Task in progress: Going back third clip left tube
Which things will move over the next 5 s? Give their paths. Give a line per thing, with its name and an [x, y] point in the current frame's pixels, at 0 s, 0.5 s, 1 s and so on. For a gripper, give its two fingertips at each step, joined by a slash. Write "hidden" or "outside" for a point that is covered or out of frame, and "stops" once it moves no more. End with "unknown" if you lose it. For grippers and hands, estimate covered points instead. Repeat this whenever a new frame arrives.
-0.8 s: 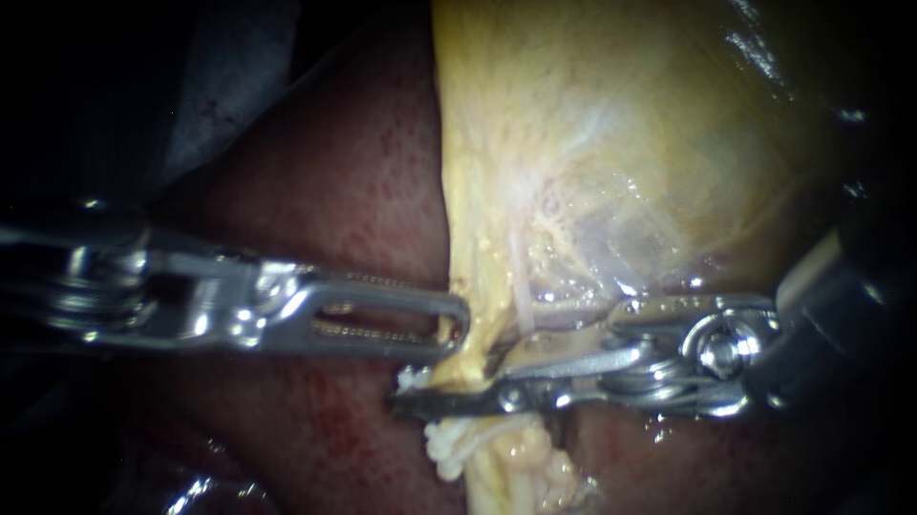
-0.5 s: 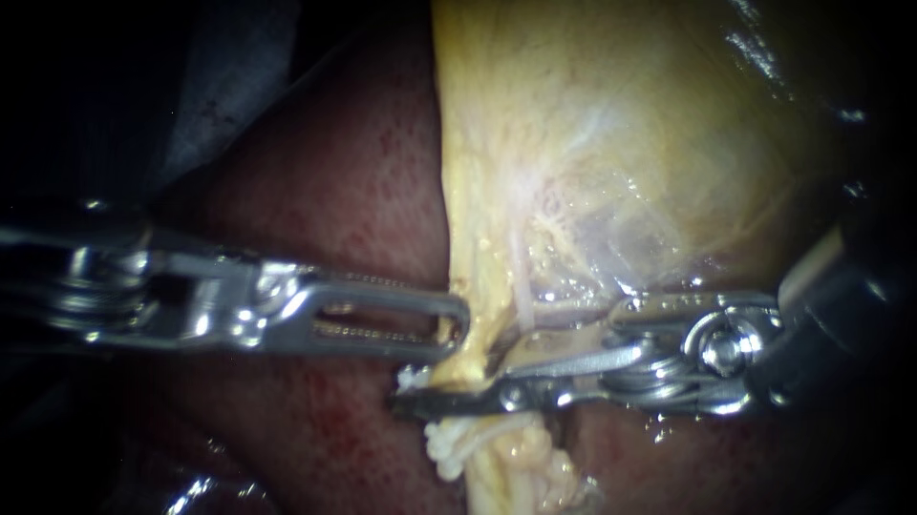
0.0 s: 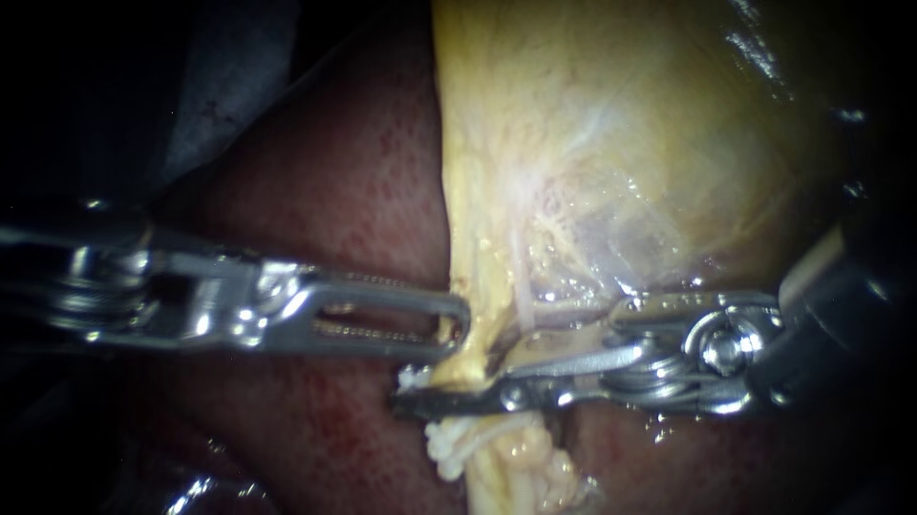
white surgical clip: [447, 389] [442, 397] [438, 405] [433, 413] [431, 417] [435, 414] [446, 397] [457, 383] [451, 385] [449, 377] [487, 378]
pale yellow duct: [477, 383] [475, 385] [472, 387] [470, 389] [468, 391] [469, 390] [474, 386] [479, 382] [477, 382] [477, 377] [506, 379]
left gripper: [463, 316]/[468, 326] [463, 316]/[468, 326] [463, 315]/[468, 325] [463, 315]/[468, 325] [463, 317]/[468, 327] [463, 318]/[469, 328] [465, 317]/[470, 327] [466, 318]/[471, 328] [460, 308]/[466, 320] [460, 294]/[465, 305] [510, 296]/[516, 308]
right gripper: [400, 381]/[393, 405] [396, 391]/[389, 415] [393, 402]/[386, 426] [390, 412]/[383, 436] [386, 416]/[381, 442] [387, 405]/[381, 461] [415, 369]/[404, 464] [484, 330]/[474, 419] [609, 253]/[613, 357] [687, 194]/[695, 301] [702, 188]/[710, 294]

